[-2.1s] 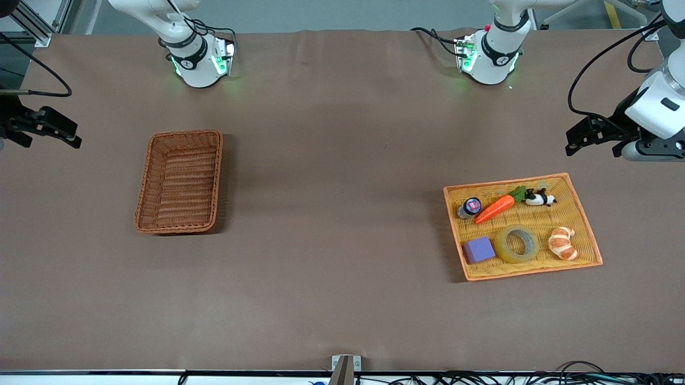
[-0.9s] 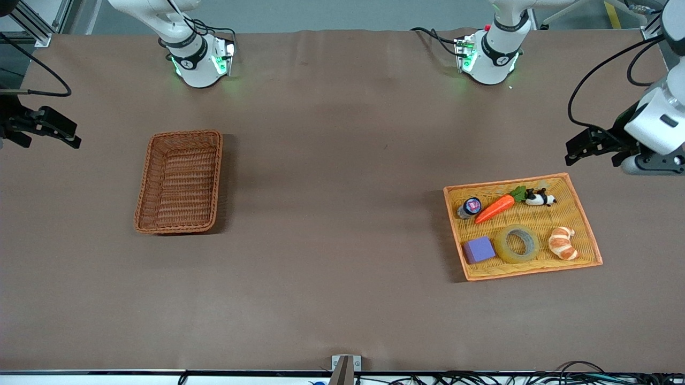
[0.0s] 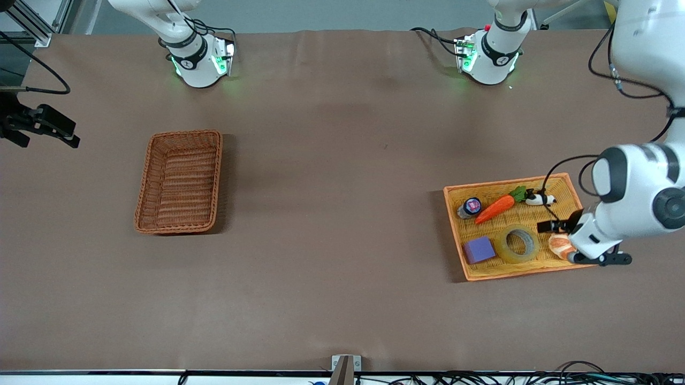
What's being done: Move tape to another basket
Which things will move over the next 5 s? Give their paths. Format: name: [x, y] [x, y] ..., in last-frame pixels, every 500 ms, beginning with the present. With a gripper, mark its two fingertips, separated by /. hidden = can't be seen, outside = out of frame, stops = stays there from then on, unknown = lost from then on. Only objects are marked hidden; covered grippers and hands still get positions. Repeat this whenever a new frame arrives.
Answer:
yellowish tape roll: [517, 244] [517, 244] [517, 244] [518, 241] [527, 234] hidden hidden [320, 200] [305, 201] [301, 201] [298, 200]
robot's left gripper: [540, 232]/[572, 231] [525, 249]/[554, 249] [515, 241]/[541, 242] [522, 239]/[530, 240] [537, 240]/[544, 240] [490, 228]/[497, 230] [380, 207]/[387, 209] [330, 203]/[337, 204] [314, 205]/[321, 205] [301, 191]/[317, 193] [335, 200]/[362, 201]
robot's right gripper: [29, 143]/[76, 144] [30, 143]/[76, 144] [30, 143]/[76, 143] [30, 143]/[76, 143] [30, 143]/[77, 143] [33, 143]/[79, 143] [33, 143]/[80, 143] [33, 143]/[79, 143] [59, 151]/[104, 148] [99, 174]/[141, 170] [162, 185]/[201, 179]

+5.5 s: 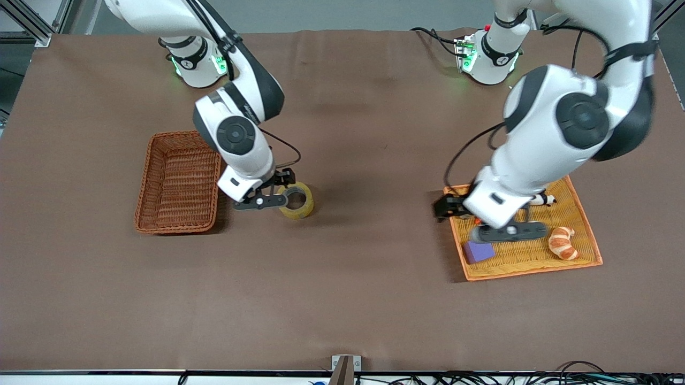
yellowish tape roll: [295, 200] [295, 200] [295, 200] [295, 200] [295, 203] [274, 201] [235, 194] [196, 187] [181, 184] [189, 179] [184, 183]
robot's left gripper: [442, 218]/[480, 216] [515, 200]/[558, 202] [547, 160]/[592, 162] [566, 153]/[610, 151] [563, 150]/[606, 152] [549, 153]/[592, 156] [582, 161]/[625, 161] [572, 176]/[615, 176] [579, 177]/[621, 177] [581, 181]/[625, 184] [590, 180]/[635, 184]
robot's right gripper: [252, 188]/[284, 185] [270, 194]/[299, 190] [270, 201]/[297, 196] [269, 206]/[295, 203] [274, 209]/[288, 207] [273, 208]/[279, 208] [227, 201]/[235, 202] [165, 189]/[173, 189] [159, 188]/[167, 188] [171, 182]/[177, 182] [162, 186]/[176, 185]

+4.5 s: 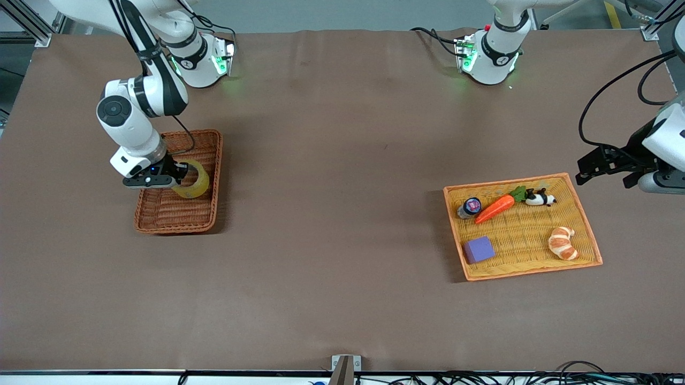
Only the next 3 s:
robot's left gripper: [580, 181]/[624, 184] [590, 180]/[635, 184] [592, 180]/[637, 184] [594, 181]/[638, 185] [591, 179]/[635, 184] [573, 162]/[617, 165] [570, 156]/[614, 159]
robot's right gripper: [171, 182]/[177, 182] [162, 185]/[175, 185] [134, 192]/[166, 191] [95, 188]/[134, 190] [58, 162]/[103, 165] [28, 140]/[76, 144] [34, 146]/[81, 148]

